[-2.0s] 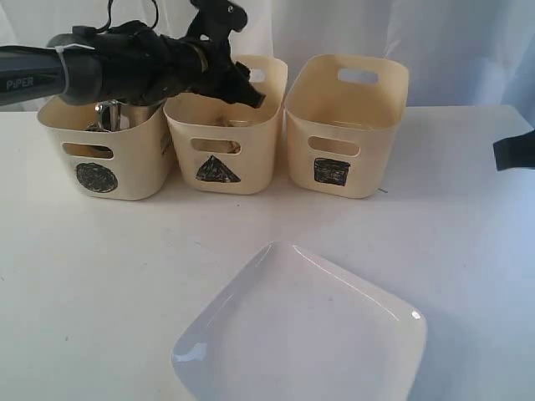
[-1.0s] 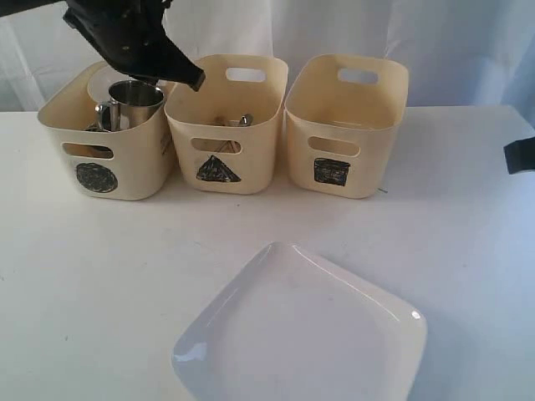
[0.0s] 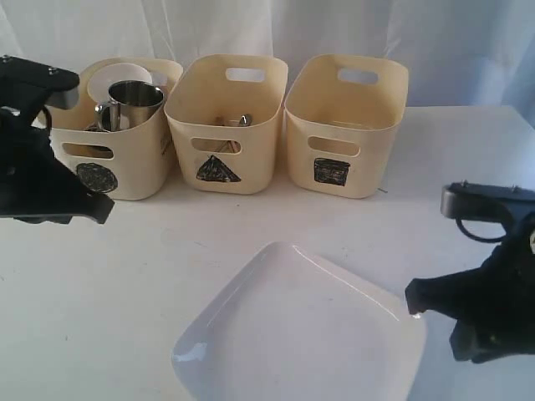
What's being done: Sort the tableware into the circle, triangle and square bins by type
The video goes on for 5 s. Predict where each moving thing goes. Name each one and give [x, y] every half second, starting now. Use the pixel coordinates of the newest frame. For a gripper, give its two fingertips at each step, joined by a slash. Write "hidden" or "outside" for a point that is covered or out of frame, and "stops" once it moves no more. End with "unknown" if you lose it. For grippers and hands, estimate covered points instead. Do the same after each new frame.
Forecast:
white square plate: [306, 343] [306, 343] [306, 343] [306, 343] [306, 343] [306, 343] [306, 343] [304, 343] [294, 346] [291, 344] [289, 342]
left gripper: [108, 212]/[102, 206] [101, 212]/[96, 206] [100, 210]/[95, 204] [103, 206]/[97, 201] [105, 202]/[99, 197] [106, 200]/[100, 195] [106, 200]/[100, 195] [106, 200]/[100, 195] [106, 199]/[100, 194] [106, 199]/[100, 194] [99, 217]/[94, 211]
right gripper: [410, 297]/[455, 344] [401, 315]/[424, 357] [396, 317]/[410, 358] [393, 310]/[407, 351] [390, 303]/[404, 343] [387, 302]/[403, 344] [381, 307]/[399, 350] [367, 314]/[388, 356] [364, 303]/[390, 350] [366, 294]/[391, 338] [365, 291]/[390, 332]

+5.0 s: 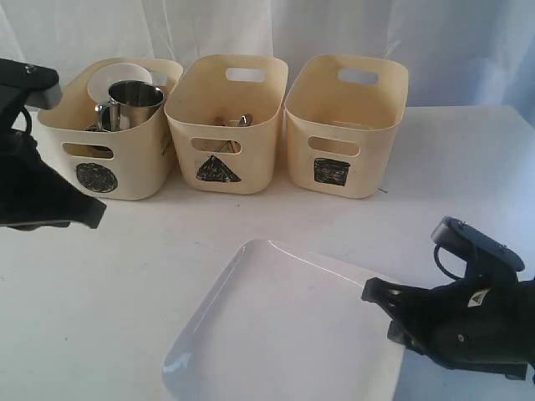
white square plate: [289, 342] [289, 342] [289, 342] [290, 342] [292, 341] [298, 339] [303, 341] [307, 331] [308, 325] [306, 323] [307, 314]
left gripper: [99, 217]/[94, 211] [164, 233]/[156, 259] [204, 254]/[200, 287] [221, 275]/[218, 302] [229, 284]/[226, 310] [227, 285]/[218, 309] [230, 283]/[223, 306] [232, 268]/[229, 290] [231, 266]/[229, 288] [228, 268]/[227, 291] [227, 271]/[225, 293]
right gripper: [365, 291]/[390, 332] [365, 290]/[390, 331] [365, 290]/[390, 331] [366, 290]/[391, 331] [367, 290]/[393, 330] [371, 292]/[397, 330] [370, 307]/[394, 341] [374, 301]/[395, 334] [377, 285]/[397, 319] [380, 280]/[405, 317] [380, 249]/[402, 279]

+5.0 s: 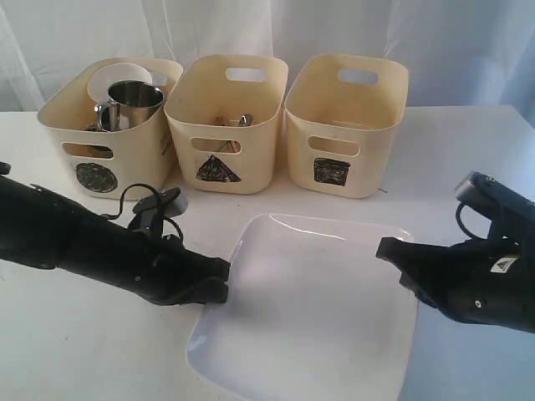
white square plate: [307, 314] [311, 304] [300, 253] [293, 227] [288, 230] [290, 263] [277, 287] [276, 279] [273, 221] [308, 156] [336, 103]
left gripper: [227, 271]/[225, 293] [228, 268]/[227, 288] [238, 209]/[231, 222] [231, 185]/[220, 198] [230, 188]/[216, 199] [249, 224]/[241, 226] [322, 309]/[316, 312] [270, 254]/[265, 258] [223, 216]/[218, 223] [200, 200]/[194, 208] [172, 196]/[166, 205]
right gripper: [380, 249]/[402, 279] [380, 241]/[402, 267] [375, 208]/[395, 239] [370, 182]/[388, 214] [364, 183]/[382, 215] [356, 213]/[376, 246] [341, 233]/[364, 268] [338, 222]/[362, 252] [341, 168]/[360, 189] [374, 110]/[394, 130] outside

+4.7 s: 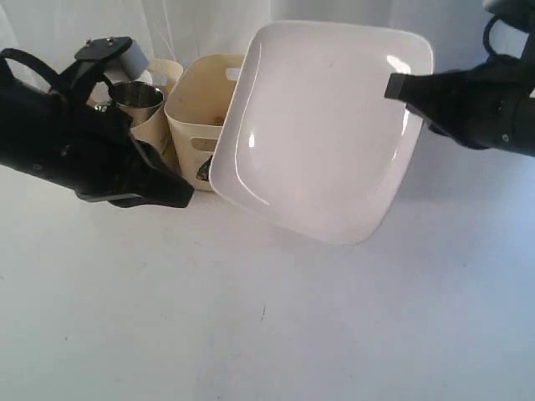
white square plate: [322, 129] [345, 85] [369, 41] [393, 27] [381, 63] [369, 99] [364, 112] stops
cream bin with square mark: hidden hidden [344, 125] [345, 126] [347, 130] [350, 134] stops
left gripper: [191, 193]/[185, 201] [159, 199]/[153, 208] [128, 204]/[121, 214] [116, 205]/[108, 215] [118, 200]/[109, 211] [120, 196]/[110, 207] [114, 184]/[104, 194] [101, 167]/[94, 174] [24, 171]/[19, 185] stops
right gripper: [388, 87]/[408, 107] outside outside outside outside [360, 26]/[372, 37] [374, 20]/[383, 29] [396, 10]/[401, 15] [432, 138]/[436, 145] [443, 167]/[450, 167] [477, 266]/[493, 244]

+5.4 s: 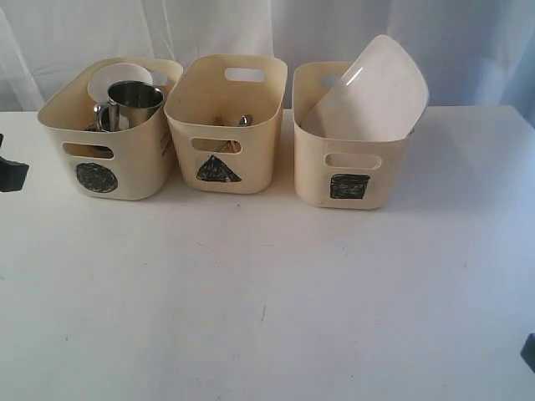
left gripper: [25, 170]/[20, 185] [25, 170]/[20, 185] [25, 170]/[20, 185] [25, 170]/[20, 185] [16, 212]/[12, 225] [3, 273]/[0, 283] outside outside outside outside outside
right gripper: [522, 350]/[527, 359] [532, 374]/[533, 380] outside outside outside outside outside outside outside outside outside

